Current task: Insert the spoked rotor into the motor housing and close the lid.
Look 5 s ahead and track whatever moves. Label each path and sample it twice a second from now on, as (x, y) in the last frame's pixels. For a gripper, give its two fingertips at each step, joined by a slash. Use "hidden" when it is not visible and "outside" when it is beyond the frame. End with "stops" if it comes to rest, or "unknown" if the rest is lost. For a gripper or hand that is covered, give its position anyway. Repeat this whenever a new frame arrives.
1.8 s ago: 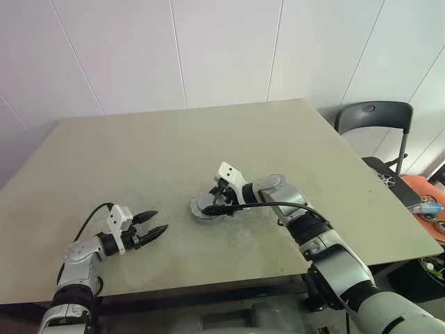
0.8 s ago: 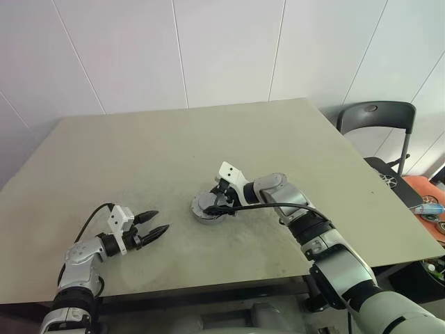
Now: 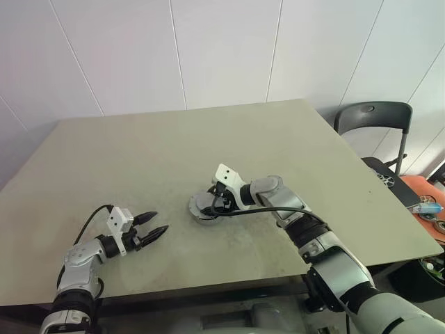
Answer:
left gripper: (158, 212)/(169, 225) (162, 204)/(174, 218) (168, 194)/(180, 208) (174, 184)/(186, 198) (193, 180)/(200, 186) (204, 186)/(208, 188) (204, 195)/(208, 197) (203, 198)/(207, 200) (203, 196)/(206, 198) stops
right gripper: (200, 211)/(208, 191) (202, 211)/(209, 191) (204, 211)/(210, 191) (207, 212)/(212, 191) (205, 212)/(210, 191) (205, 212)/(211, 191) (205, 212)/(211, 191) (206, 210)/(213, 190) (210, 208)/(218, 188) (213, 205)/(223, 186) (212, 212)/(223, 195)

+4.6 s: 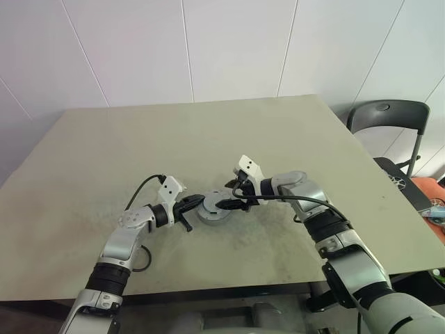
round gray motor lid: (214, 205) (212, 206) (209, 207) (203, 204) (211, 200) (211, 199) (208, 190) (207, 169) (204, 167) (204, 165) (203, 162)
round gray motor housing: (214, 210) (212, 211) (209, 212) (209, 208) (213, 205) (212, 203) (210, 194) (208, 173) (205, 170) (204, 168) (203, 165)
left gripper: (202, 195)/(205, 197) (200, 195)/(203, 197) (198, 195)/(202, 198) (194, 196)/(198, 198) (196, 197)/(199, 200) (196, 197)/(199, 200) (192, 188)/(195, 190) (186, 166)/(188, 166) (189, 158)/(198, 161) (190, 157)/(202, 160) (186, 157)/(197, 157)
right gripper: (215, 205)/(225, 185) (211, 214)/(222, 197) (207, 223)/(220, 209) (202, 215)/(211, 207) (204, 212)/(212, 208) (207, 211)/(213, 209) (207, 202)/(212, 202) (203, 180)/(207, 184) (199, 178)/(203, 182) (198, 177)/(203, 181) (197, 173)/(202, 179)

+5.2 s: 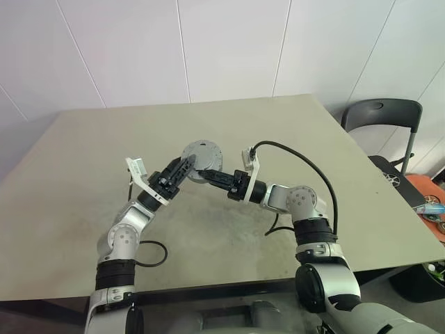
round gray motor lid: (202, 161) (199, 162) (196, 164) (199, 167) (203, 166) (165, 163) (134, 172) (129, 177) (128, 179) (127, 181) (124, 182)
round gray motor housing: (203, 164) (200, 165) (197, 168) (200, 170) (203, 168) (166, 166) (135, 175) (131, 181) (129, 183) (128, 185) (125, 186)
left gripper: (185, 157)/(195, 155) (194, 167)/(202, 161) (191, 164)/(196, 157) (193, 163)/(196, 157) (195, 160)/(198, 154) (160, 160)/(159, 152) (131, 170)/(128, 161) (119, 176)/(114, 165) (106, 178)/(97, 165) (93, 180)/(79, 164) (88, 151)/(114, 144)
right gripper: (197, 172)/(202, 177) (196, 175)/(200, 180) (193, 179)/(198, 183) (193, 178)/(197, 183) (193, 175)/(197, 180) (192, 172)/(196, 176) (190, 172)/(194, 176) (189, 174)/(194, 177) (188, 177)/(193, 180) (187, 180)/(192, 182) (199, 164)/(213, 154)

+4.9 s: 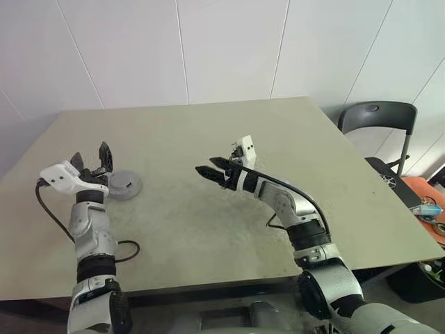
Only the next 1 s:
left gripper: (78, 152)/(104, 141) (130, 146)/(157, 156) (144, 148)/(170, 161)
right gripper: (195, 168)/(209, 159) (214, 150)/(230, 138) (213, 159)/(230, 142)

